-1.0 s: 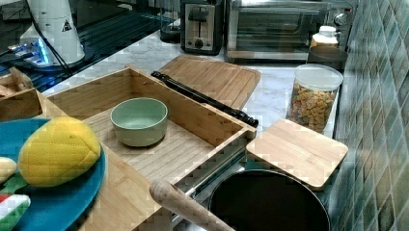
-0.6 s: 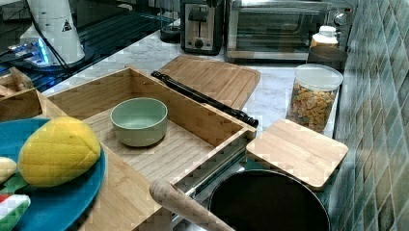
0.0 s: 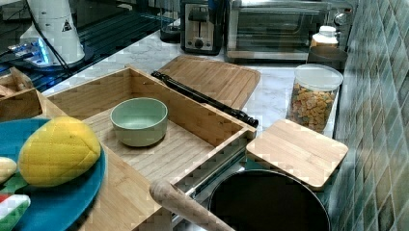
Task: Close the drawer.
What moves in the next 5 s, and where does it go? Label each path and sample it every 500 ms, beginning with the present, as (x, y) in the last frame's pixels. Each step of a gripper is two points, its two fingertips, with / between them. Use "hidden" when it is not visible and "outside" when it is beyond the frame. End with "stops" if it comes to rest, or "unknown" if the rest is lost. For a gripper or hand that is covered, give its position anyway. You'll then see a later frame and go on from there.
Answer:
wooden drawer with black handle: (146, 131) (146, 131) (146, 131) (146, 131) (144, 132) (142, 133) (121, 144) (96, 158) (75, 169) (61, 177) (47, 184)
light green bowl: (139, 122) (139, 122) (139, 122) (139, 122) (138, 123) (136, 124) (114, 133) (87, 145) (71, 152) hidden hidden
black robot gripper: (217, 22)/(220, 24) (220, 40)/(224, 41) (223, 57)/(228, 59) (226, 75)/(231, 77) (216, 87)/(221, 89) (203, 98)/(208, 100) (185, 109)/(190, 111) (166, 120)/(171, 123) (149, 130)/(154, 133) (136, 137)/(142, 140) (124, 145)/(129, 147)

